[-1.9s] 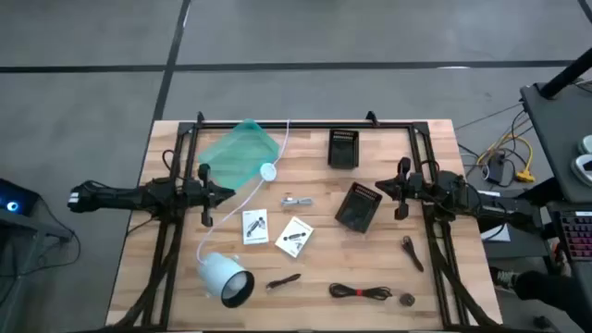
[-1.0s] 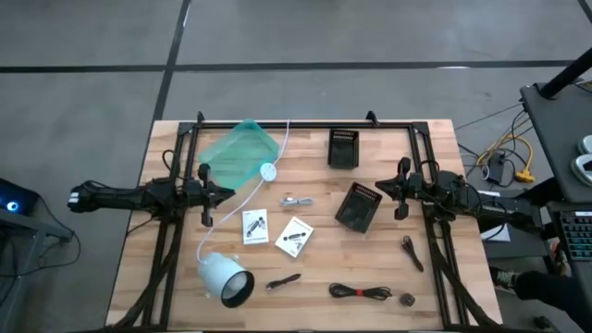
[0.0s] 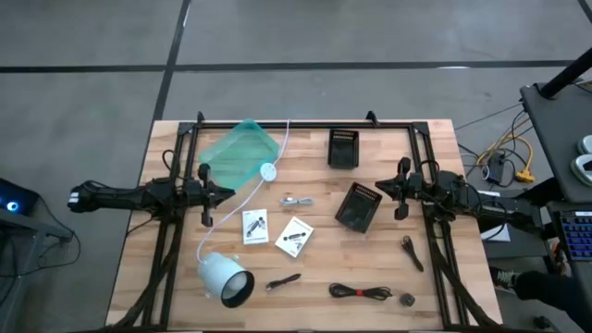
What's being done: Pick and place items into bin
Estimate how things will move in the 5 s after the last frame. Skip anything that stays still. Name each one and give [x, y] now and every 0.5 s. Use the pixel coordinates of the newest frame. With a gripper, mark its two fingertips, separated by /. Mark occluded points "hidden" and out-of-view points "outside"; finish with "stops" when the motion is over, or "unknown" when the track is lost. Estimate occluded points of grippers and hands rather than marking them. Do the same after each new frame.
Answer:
robot's left gripper: [236, 194]/[236, 194] [236, 192]/[236, 192] [236, 188]/[237, 193] [232, 171]/[235, 186] [237, 162]/[244, 175] [237, 160]/[245, 173] [238, 160]/[246, 173] [244, 161]/[252, 174] stops
robot's right gripper: [374, 184]/[374, 184] [374, 184]/[374, 184] [379, 177]/[379, 176] [378, 166]/[383, 155] [372, 159]/[380, 152] [388, 170]/[399, 166] [391, 189]/[403, 184] [392, 185]/[408, 180] [375, 188]/[388, 183] [379, 178]/[392, 174] [398, 188]/[413, 183]

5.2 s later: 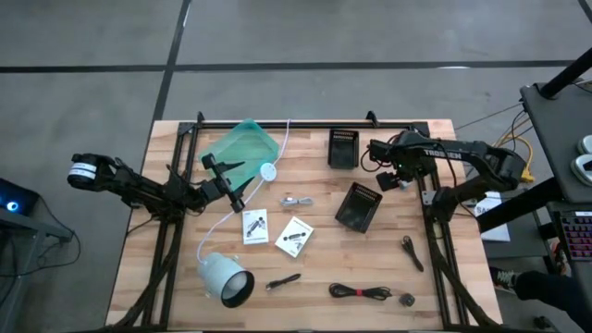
blue and white charger plug: [405, 182] [405, 182] [405, 182] [405, 182] [405, 182] [405, 182] [405, 182] hidden hidden [368, 161] [357, 154]
robot's right gripper: [400, 186]/[415, 180] [399, 182]/[413, 176] [398, 184]/[412, 179] [397, 186]/[409, 181] [398, 189]/[409, 184] [400, 188]/[407, 185] [398, 186]/[405, 183] [392, 180]/[399, 177] [380, 168]/[387, 166] [365, 167]/[371, 164] [353, 158]/[358, 155]

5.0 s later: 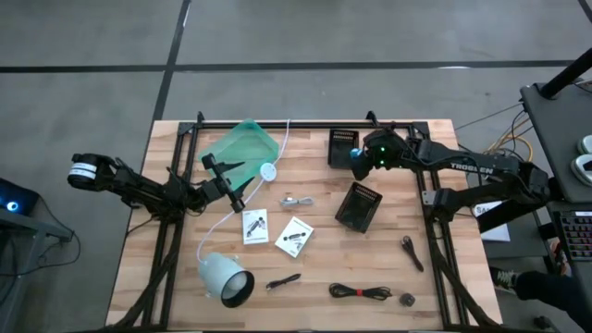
blue and white charger plug: [357, 154] [352, 151] [344, 147] hidden hidden hidden hidden [337, 142] stops
robot's right gripper: [353, 158]/[358, 155] [348, 156]/[353, 152] [344, 154]/[348, 149] [346, 160]/[350, 155] [348, 163]/[352, 156] [349, 164]/[353, 157] [347, 158]/[353, 150] [351, 180]/[360, 170] [359, 236]/[363, 222] [374, 282]/[384, 266] [391, 313]/[407, 299]

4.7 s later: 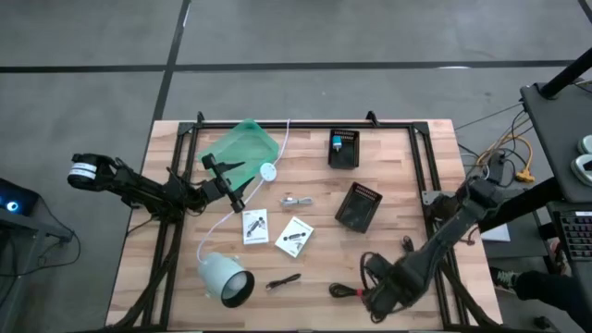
robot's right gripper: [383, 298]/[398, 284] [392, 311]/[407, 298] [394, 309]/[409, 293] [400, 305]/[414, 290] [400, 307]/[414, 291] [399, 310]/[413, 295] [404, 313]/[418, 297] [404, 311]/[417, 297] [406, 312]/[411, 305] [385, 305]/[391, 299] [357, 279]/[361, 272]

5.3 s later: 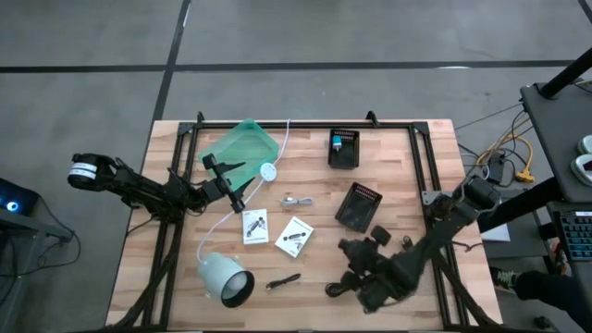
robot's right gripper: [345, 248]/[349, 241] [341, 202]/[347, 197] [344, 160]/[350, 156] [348, 144]/[354, 142] [345, 147]/[351, 144] [346, 147]/[355, 143] [346, 147]/[355, 143] [344, 174]/[352, 166] [367, 228]/[376, 221] [389, 256]/[398, 247] [397, 261]/[407, 253]

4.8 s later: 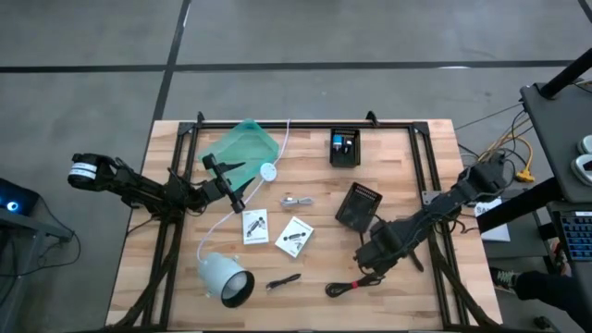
small bundled black cable: [412, 253] [412, 253] [412, 253] [411, 254] [410, 255] [410, 255] hidden hidden hidden [327, 193] [327, 193]
robot's left gripper: [246, 163]/[254, 176] [246, 163]/[254, 176] [246, 163]/[254, 176] [246, 163]/[254, 176] [246, 163]/[254, 176] [246, 163]/[254, 176] [247, 163]/[254, 176] [260, 175]/[264, 189] [282, 190]/[282, 206] [303, 196]/[302, 211] [324, 195]/[323, 211]
robot's right gripper: [396, 258]/[406, 250] [406, 261]/[416, 253] [408, 259]/[417, 252] [410, 262]/[418, 255] [412, 259]/[412, 259] [406, 260]/[407, 259] [375, 230]/[375, 229] [358, 201]/[359, 200] [331, 196]/[332, 195] [320, 197]/[321, 196] [321, 198]/[321, 197]

